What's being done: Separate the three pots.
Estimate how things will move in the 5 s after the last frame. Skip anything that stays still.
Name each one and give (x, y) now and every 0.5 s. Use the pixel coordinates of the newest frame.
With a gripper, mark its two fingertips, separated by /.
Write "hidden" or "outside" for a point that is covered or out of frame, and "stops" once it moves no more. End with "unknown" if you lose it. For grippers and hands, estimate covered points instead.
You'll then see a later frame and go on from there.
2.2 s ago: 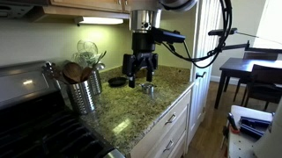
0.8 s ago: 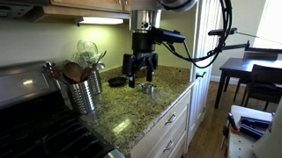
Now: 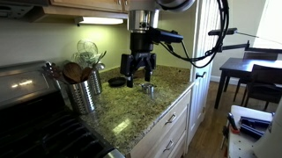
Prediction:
gripper: (146, 81)/(130, 86) (135, 83)/(118, 90) (138, 86)/(120, 92) (145, 86)/(127, 90) (154, 86)/(138, 87) (159, 84)/(145, 83) (157, 84)/(143, 82) (153, 86)/(140, 83) (152, 89)/(139, 86) (153, 91)/(140, 89) (152, 94)/(143, 92)

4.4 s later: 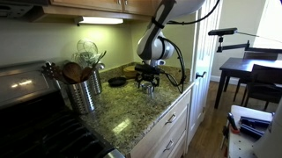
small steel pot: (148, 87) (148, 87) (148, 87) (148, 87) (148, 88) (148, 87) (150, 86) (148, 86) (146, 85) (144, 84) (141, 84)
medium steel pot: (148, 88) (148, 88) (148, 88) (148, 88) (148, 88) (148, 88) (150, 87) (148, 86) (146, 85) (144, 85) (141, 85)
gripper: (153, 91)/(140, 88) (152, 94)/(143, 92) (152, 93)/(143, 91) (150, 92)/(143, 91) (149, 92)/(142, 92) (150, 92)/(146, 92) (152, 91)/(147, 91) (150, 89)/(146, 89) (149, 87)/(145, 88) (147, 86)/(142, 86) (143, 87)/(138, 88)

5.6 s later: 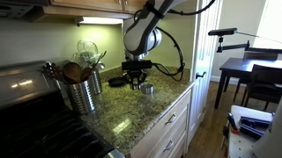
small steel pot: (135, 86) (133, 91) (133, 95) (133, 97) stops
medium steel pot: (135, 86) (133, 91) (133, 96) (132, 97) stops
gripper: (138, 88)/(134, 89) (136, 93)/(131, 94) (136, 98)/(131, 99) (137, 99)/(128, 100) (139, 97)/(124, 99) (141, 98)/(126, 101) (146, 98)/(131, 102) (148, 95)/(134, 99) (150, 96)/(137, 100) (149, 96)/(137, 99) (147, 96)/(138, 99)

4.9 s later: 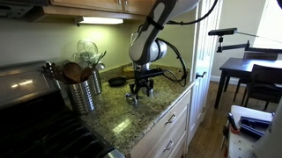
small steel pot: (132, 97) (132, 97) (132, 97) (132, 97) (132, 97) (132, 97) (133, 96) (134, 94) (136, 93) (138, 91) (143, 94)
gripper: (148, 96)/(138, 99) (147, 96)/(138, 99) (146, 94)/(136, 100) (147, 94)/(140, 99) (147, 94)/(142, 98) (145, 95)/(142, 97) (144, 95)/(142, 97) (144, 94)/(142, 96) (144, 91)/(142, 92) (148, 90)/(146, 92) (154, 93)/(151, 95)

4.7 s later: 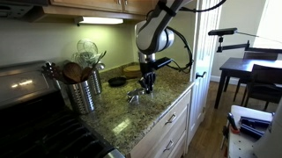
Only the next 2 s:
small steel pot: (141, 92) (145, 95) (147, 97) (149, 99) (149, 100)
gripper: (151, 91)/(148, 93) (156, 95)/(153, 97) (157, 96)/(155, 98) stops

